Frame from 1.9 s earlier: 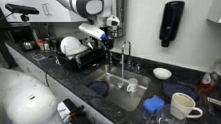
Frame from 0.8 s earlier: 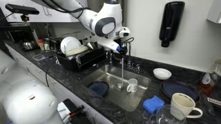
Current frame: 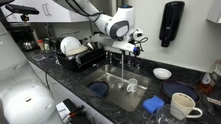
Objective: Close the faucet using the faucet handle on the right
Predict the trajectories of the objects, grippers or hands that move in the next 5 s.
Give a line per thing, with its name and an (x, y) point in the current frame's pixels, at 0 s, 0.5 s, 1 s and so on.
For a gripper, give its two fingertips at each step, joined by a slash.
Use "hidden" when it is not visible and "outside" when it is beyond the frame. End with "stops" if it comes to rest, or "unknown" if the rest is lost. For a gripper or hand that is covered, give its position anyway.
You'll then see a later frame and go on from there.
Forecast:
chrome faucet handle: (137, 67) (137, 67) (137, 67) (137, 67) (137, 67) (137, 67) (138, 67) (140, 67) (141, 67) stops
gripper: (135, 58)/(125, 55) (138, 61)/(128, 58) (139, 62)/(129, 59) (135, 66)/(127, 62) (137, 65)/(129, 62) (140, 67)/(132, 63) (146, 68)/(137, 65) (151, 68)/(142, 66) (152, 68)/(144, 66) (152, 68)/(144, 66) (152, 70)/(144, 66)

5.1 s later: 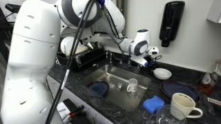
gripper: (152, 72)/(144, 68) (149, 81)/(139, 76) (135, 84)/(126, 80) (128, 84)/(120, 79) (131, 88)/(123, 83) (129, 88)/(121, 85) (129, 88)/(121, 84) (128, 88)/(124, 86) (127, 88)/(126, 87) stops

